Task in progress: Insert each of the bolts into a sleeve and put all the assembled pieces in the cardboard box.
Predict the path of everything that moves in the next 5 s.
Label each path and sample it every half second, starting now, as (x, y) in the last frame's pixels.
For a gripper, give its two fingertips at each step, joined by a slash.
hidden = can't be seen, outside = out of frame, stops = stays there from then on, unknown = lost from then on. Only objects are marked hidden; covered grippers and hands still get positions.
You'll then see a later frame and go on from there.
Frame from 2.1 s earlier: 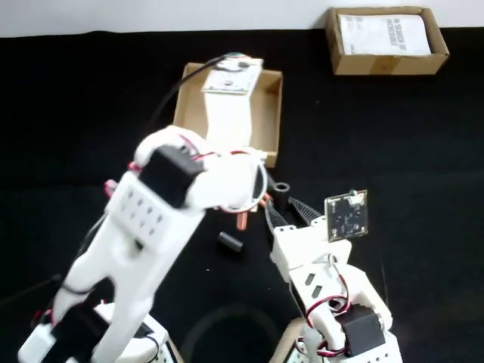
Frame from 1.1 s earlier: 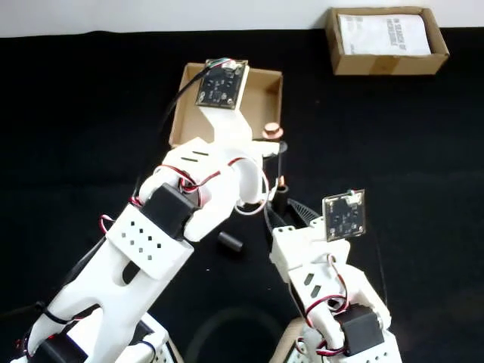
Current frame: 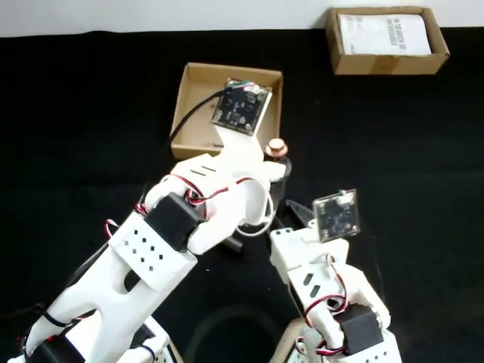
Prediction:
copper bolt: (278, 170) (277, 188) (278, 203) (309, 164) (289, 83) hidden hidden (238, 138) hidden (240, 141) (240, 141)
black sleeve: (278, 202) (278, 202) (278, 203) (308, 162) (290, 83) hidden hidden hidden hidden (235, 138) (235, 138)
left gripper: (271, 158)/(286, 160) (262, 179)/(281, 183) (231, 198)/(265, 207) (157, 202)/(184, 206) (79, 188)/(88, 188) (79, 205)/(92, 205) (70, 216)/(84, 214) (75, 213)/(86, 212) stops
right gripper: (268, 203)/(286, 200) (267, 200)/(287, 195) (265, 200)/(288, 196) (292, 157)/(316, 158) (275, 87)/(299, 82) (255, 108)/(272, 101) (238, 131)/(250, 122) (227, 142)/(243, 132) (220, 165)/(242, 152) (223, 225)/(245, 211) (226, 245)/(246, 229)

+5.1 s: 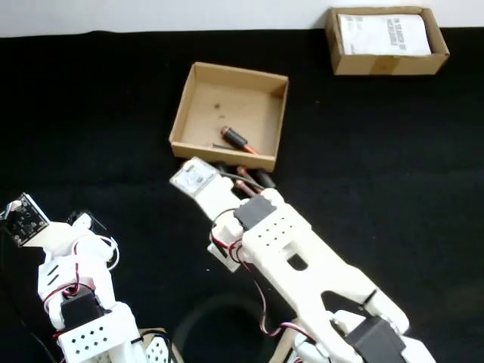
black sleeve: hidden hidden (231, 242) (231, 240) hidden hidden hidden (312, 207) (307, 207) (312, 209) (313, 209)
left gripper: (75, 213)/(86, 212) (75, 213)/(93, 202) (75, 213)/(94, 201) (75, 213)/(94, 201) (79, 215)/(97, 204) (98, 221)/(116, 215) (119, 212)/(139, 207) (141, 200)/(161, 196) (165, 177)/(185, 173) (178, 171)/(197, 166) (181, 172)/(200, 166)
right gripper: (227, 247)/(247, 231) (222, 247)/(242, 231) (223, 248)/(237, 234) (227, 235)/(238, 223) (242, 192)/(257, 183) (275, 203)/(293, 196) (290, 202)/(310, 198) (301, 201)/(323, 201) (296, 202)/(318, 201) (301, 203)/(322, 203) (302, 203)/(323, 203)

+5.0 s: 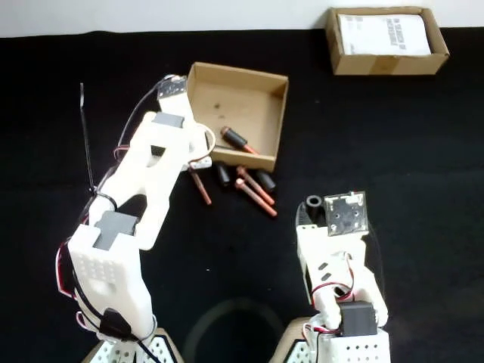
black sleeve: (313, 209) (313, 209) (313, 208) (316, 202) (320, 197) (318, 205) (318, 205) (319, 205) stops
copper bolt: (198, 183) (194, 186) (192, 180) (189, 170) hidden (172, 176) hidden hidden (172, 176) hidden hidden
left gripper: (181, 172)/(200, 166) (182, 181)/(197, 174) (183, 173)/(193, 169) (200, 154)/(211, 153) (200, 147)/(212, 150) (152, 161)/(161, 168) (162, 162)/(163, 181) (165, 152)/(167, 179) (169, 155)/(170, 180) (168, 144)/(172, 171) (160, 155)/(176, 170)
right gripper: (302, 203)/(323, 203) (302, 203)/(323, 203) (301, 203)/(323, 202) (304, 194)/(325, 197) (308, 188)/(329, 193) (306, 197)/(327, 202) (306, 197)/(327, 202) (306, 197)/(328, 202) (308, 196)/(330, 201) stops

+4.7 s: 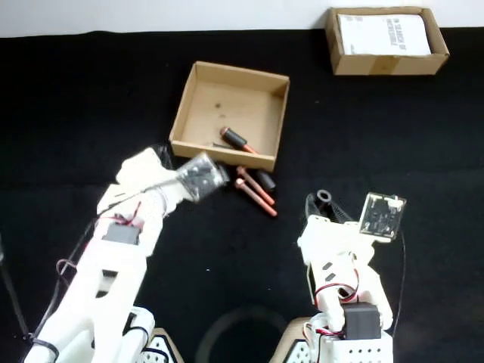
left gripper: (162, 145)/(175, 166) (159, 161)/(177, 173) (160, 164)/(180, 174) (167, 159)/(183, 172) (170, 153)/(181, 169) (173, 158)/(177, 182) (173, 158)/(175, 181) (175, 157)/(177, 174) (175, 152)/(177, 170) (179, 147)/(180, 169) (181, 143)/(181, 168)

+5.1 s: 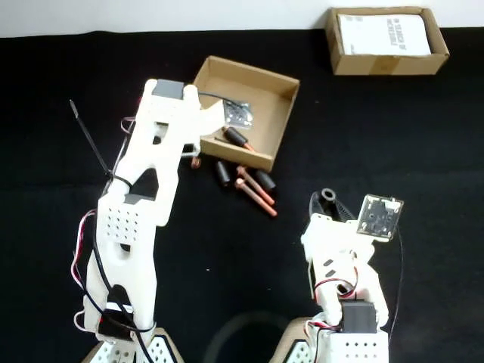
black sleeve: (327, 203) (327, 203) (321, 199) (303, 199) (282, 202) (282, 202) (281, 202) (277, 204) (270, 208) stops
copper bolt: (178, 163) (178, 162) (180, 161) (196, 152) (210, 142) (190, 150) (198, 155) (237, 160) (270, 171) (271, 179) (273, 181)
left gripper: (181, 142)/(181, 168) (181, 157)/(181, 167) (184, 154)/(188, 163) (197, 142)/(206, 149) (206, 128)/(220, 133) (183, 134)/(202, 140) (189, 138)/(208, 144) (228, 143)/(243, 150) (262, 152)/(277, 160) (264, 161)/(279, 169) (266, 161)/(282, 171)
right gripper: (315, 193)/(336, 200) (315, 193)/(336, 200) (308, 189)/(329, 197) (290, 190)/(311, 196) (270, 195)/(290, 198) (269, 196)/(290, 198) (268, 196)/(290, 198) (264, 201)/(284, 199) (258, 208)/(276, 202) stops

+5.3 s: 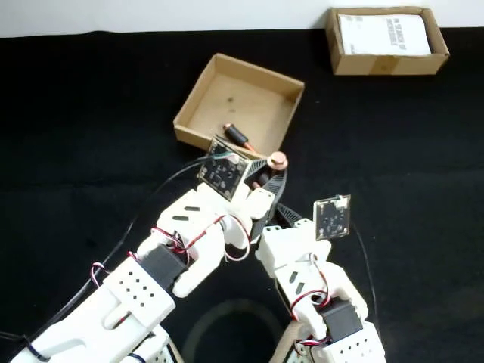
black sleeve: (272, 212) (278, 209) (283, 207) (289, 205) (293, 153) hidden hidden hidden hidden hidden hidden
copper bolt: (275, 181) (279, 190) (284, 198) (289, 206) (293, 154) hidden hidden hidden hidden hidden hidden
left gripper: (268, 162)/(284, 172) (248, 179)/(266, 191) (228, 196)/(248, 210) (209, 213)/(231, 230) (141, 199)/(157, 201) (131, 205)/(143, 204) (135, 210)/(146, 208) stops
right gripper: (260, 209)/(278, 204) (265, 205)/(285, 202) (271, 200)/(292, 200) (276, 195)/(299, 197) (281, 149)/(303, 146) (276, 126)/(293, 119) (263, 126)/(276, 117) (244, 126)/(255, 115) (236, 132)/(256, 118) (223, 151)/(244, 138) (213, 166)/(234, 154)

